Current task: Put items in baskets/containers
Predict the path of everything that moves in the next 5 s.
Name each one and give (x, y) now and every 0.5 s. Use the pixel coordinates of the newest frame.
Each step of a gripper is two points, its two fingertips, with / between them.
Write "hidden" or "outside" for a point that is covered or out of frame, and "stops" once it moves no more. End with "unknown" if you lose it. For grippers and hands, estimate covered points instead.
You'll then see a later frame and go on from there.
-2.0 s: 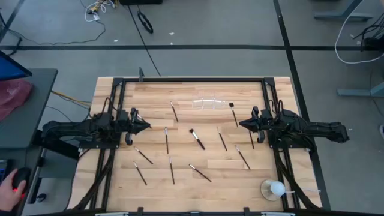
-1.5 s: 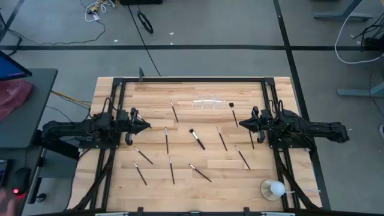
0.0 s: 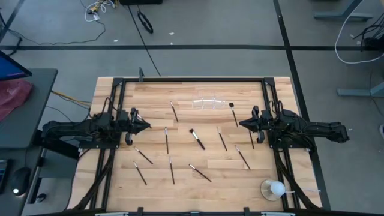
thick makeup brush with silver ferrule: (197, 139) (197, 139) (197, 139) (197, 139) (197, 139) (197, 139) (194, 137) (186, 133) (176, 125) (178, 124) (180, 122)
robot's left gripper: (150, 125)/(150, 125) (150, 125)/(150, 125) (150, 125)/(150, 125) (150, 125)/(150, 125) (150, 124)/(150, 125) (150, 124)/(150, 125) (152, 123)/(153, 124) (159, 124)/(159, 129) (165, 119)/(165, 128) (180, 119)/(179, 128) (182, 119)/(182, 122)
robot's right gripper: (239, 123)/(239, 123) (246, 111)/(246, 110) (222, 113)/(222, 112) (201, 130)/(205, 123) (195, 139)/(199, 133) (195, 141)/(199, 136) (199, 139)/(200, 138) (181, 133)/(181, 132) (176, 127)/(177, 125) (179, 125)/(179, 123) (184, 124)/(184, 122)

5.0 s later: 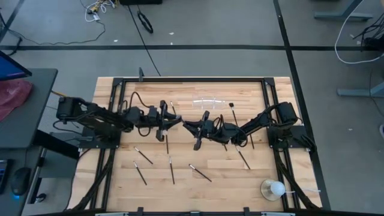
thick makeup brush with silver ferrule: (180, 122) (183, 120) (185, 117) (198, 103) (215, 90) (226, 94) (226, 94) (226, 94) (227, 93) (227, 93) (231, 92)
robot's left gripper: (182, 119)/(182, 122) (185, 120)/(184, 124) (185, 118)/(185, 120) (200, 101)/(200, 103) (201, 89)/(201, 89) (202, 93)/(202, 93) (184, 104)/(184, 104) stops
robot's right gripper: (184, 124)/(184, 122) (184, 123)/(184, 122) (183, 127)/(184, 123) (209, 129)/(212, 124) (212, 133)/(214, 129) (212, 132)/(215, 128) (228, 109)/(233, 106) (230, 107)/(237, 102) (227, 103)/(232, 99) (229, 101)/(230, 100) (233, 98)/(233, 98)

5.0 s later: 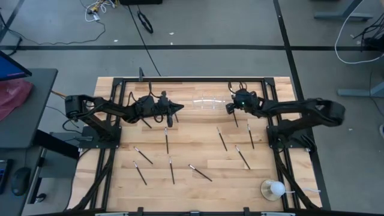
thick makeup brush with silver ferrule: (231, 92) (211, 103) (192, 122) (191, 122) (191, 121) (187, 120) (186, 120) (191, 117) (206, 105) (219, 94) (219, 95)
robot's left gripper: (184, 106)/(184, 106) (192, 110)/(192, 117) (192, 115)/(192, 121) (191, 120)/(191, 122) (190, 120)/(190, 122) (187, 120)/(187, 122) stops
robot's right gripper: (233, 98)/(233, 98) (217, 112)/(217, 112) (202, 129)/(202, 129) (201, 129)/(201, 129) (209, 128)/(211, 122) (199, 126)/(201, 118) (186, 123)/(188, 115) (189, 116)/(190, 115) (215, 92)/(216, 92) stops

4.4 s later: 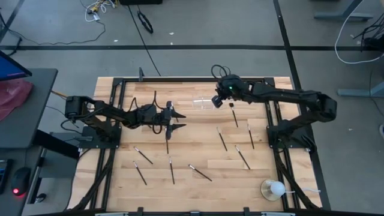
makeup brush with wide dark bristles: (233, 115) (233, 115) (233, 115) (233, 115) (233, 115) (233, 115) (233, 115) (234, 115) (234, 115) (231, 117) (219, 138)
robot's left gripper: (186, 117)/(187, 124) (186, 117)/(187, 124) (186, 117)/(187, 124) (186, 117)/(187, 124) (186, 117)/(187, 124) (186, 117)/(187, 124) (186, 117)/(187, 124) (187, 117)/(187, 124) (186, 117)/(187, 124) (187, 124)/(186, 131) (192, 133)/(189, 142)
robot's right gripper: (216, 90)/(217, 89) (216, 94)/(217, 93) (216, 96)/(217, 95) (214, 91)/(220, 87) (232, 101)/(237, 97) (234, 119)/(239, 117) (232, 113)/(238, 110) (234, 115)/(235, 114) (235, 116)/(235, 116) (230, 115)/(230, 115) (217, 136)/(217, 136)

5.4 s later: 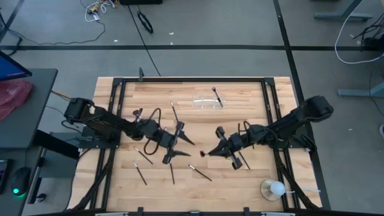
makeup brush with wide dark bristles: (210, 154) (208, 167) (208, 167) (207, 160) (201, 126) (197, 93) (198, 95) (197, 96) stops
robot's left gripper: (195, 145)/(191, 156) (207, 161)/(202, 172) (205, 169)/(202, 175) (206, 168)/(206, 169) (203, 120)/(204, 121) (196, 87)/(196, 88) (199, 91)/(199, 92) (198, 93)/(199, 94) (194, 84)/(198, 90) (191, 109)/(193, 116) (185, 129)/(187, 136)
robot's right gripper: (210, 155)/(210, 155) (209, 168)/(208, 168) (208, 169)/(208, 168) (207, 168)/(206, 166) (220, 150)/(221, 147) (218, 149)/(219, 147) (218, 149)/(218, 147) (218, 149)/(218, 147) (217, 149)/(218, 147) (216, 146)/(217, 143) (217, 138)/(221, 132)

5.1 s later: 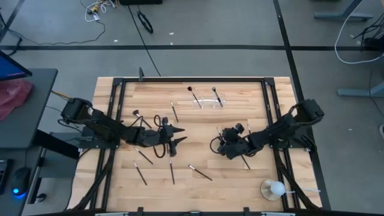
thin black makeup brush: (222, 139) (221, 139) (218, 139) (211, 143) (209, 154) (208, 156) (208, 157) (207, 130) (207, 99) stops
robot's left gripper: (185, 130)/(187, 137) (187, 130)/(189, 137) (187, 130)/(190, 136) (190, 132)/(191, 139) (195, 143)/(194, 152) (207, 153)/(204, 162) (205, 158)/(204, 159) (208, 134)/(208, 134) (206, 92)/(206, 93) stops
robot's right gripper: (217, 137)/(222, 131) (220, 137)/(221, 136) (216, 137)/(216, 136) (209, 141)/(209, 141) (208, 156)/(208, 156) (208, 157)/(208, 157) (208, 158)/(208, 157) (219, 147)/(220, 143) stops

